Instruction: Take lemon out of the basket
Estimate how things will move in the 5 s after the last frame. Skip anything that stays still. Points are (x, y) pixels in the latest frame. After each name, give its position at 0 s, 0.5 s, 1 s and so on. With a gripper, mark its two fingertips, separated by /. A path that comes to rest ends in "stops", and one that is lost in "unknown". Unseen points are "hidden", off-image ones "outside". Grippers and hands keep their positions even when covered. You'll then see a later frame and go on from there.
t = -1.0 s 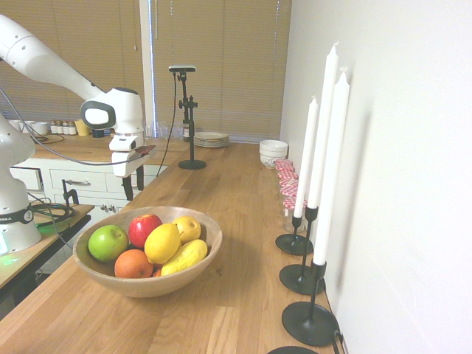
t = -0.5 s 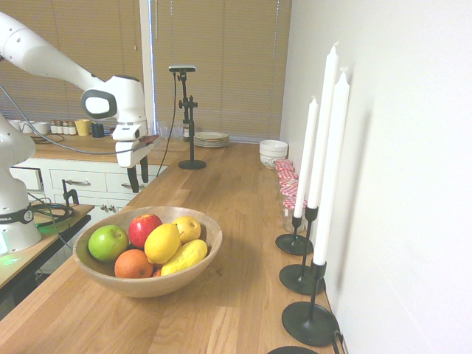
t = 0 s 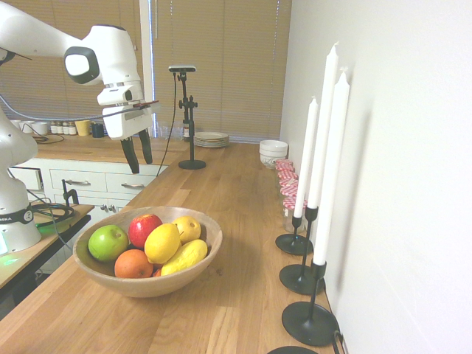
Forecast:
yellow lemon: (162, 243) (162, 243) (160, 247) (157, 251) (155, 254) (154, 256) (153, 258) (165, 196) (182, 137) (199, 160) (203, 183)
robot gripper with black fingers: (136, 173)/(149, 164) (142, 198)/(157, 183) (152, 226)/(166, 205) (162, 253)/(175, 228) (161, 264)/(173, 237) (156, 270)/(168, 242) (151, 277)/(163, 248) (162, 212)/(173, 188) (180, 148)/(189, 131) (198, 168)/(204, 156) (202, 191)/(208, 180)

